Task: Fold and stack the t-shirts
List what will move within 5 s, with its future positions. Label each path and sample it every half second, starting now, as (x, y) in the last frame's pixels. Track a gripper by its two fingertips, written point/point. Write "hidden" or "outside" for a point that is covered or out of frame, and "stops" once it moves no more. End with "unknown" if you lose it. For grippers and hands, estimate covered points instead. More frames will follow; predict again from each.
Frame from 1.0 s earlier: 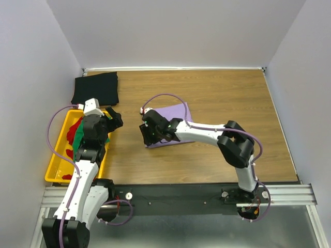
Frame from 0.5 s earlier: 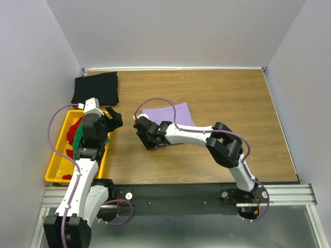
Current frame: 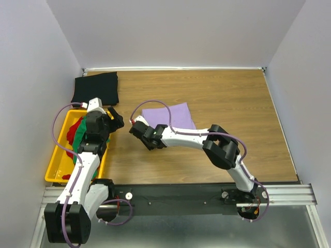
purple t-shirt: (169, 125) (169, 123) (170, 122) (169, 122) (170, 122) (164, 117) (149, 103) (134, 94) (117, 87) (108, 84) (100, 86)
robot's left gripper: (108, 122)/(121, 117) (119, 125)/(131, 120) (140, 128)/(150, 121) (146, 132)/(155, 124) (152, 129)/(153, 128) (151, 118)/(151, 118) (135, 95)/(135, 95) (115, 81)/(115, 81) (104, 70)/(104, 70) (90, 72)/(90, 72) (77, 79)/(79, 79)
robot's right gripper: (152, 144)/(152, 144) (156, 144)/(156, 144) (160, 139)/(160, 139) (158, 139)/(158, 139) (157, 139)/(157, 139) (155, 139)/(166, 136) (183, 129)/(198, 128) (193, 136)/(209, 135) (190, 130)/(207, 128) (189, 126)/(206, 125) (189, 127)/(206, 127)

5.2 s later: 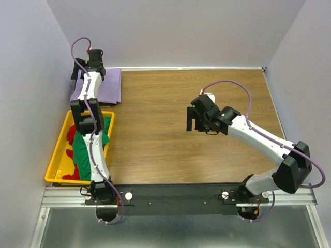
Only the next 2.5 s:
robot's left gripper: (71, 79)/(85, 82) (93, 68)/(109, 67) (94, 100)/(113, 100) (63, 135)/(78, 128) (72, 133)/(86, 125) (72, 132)/(86, 124)
robot's right gripper: (189, 127)/(206, 127) (198, 119)/(216, 121) (226, 112)/(245, 116) (246, 121)/(263, 128) (248, 124)/(264, 131) (247, 124)/(263, 131)

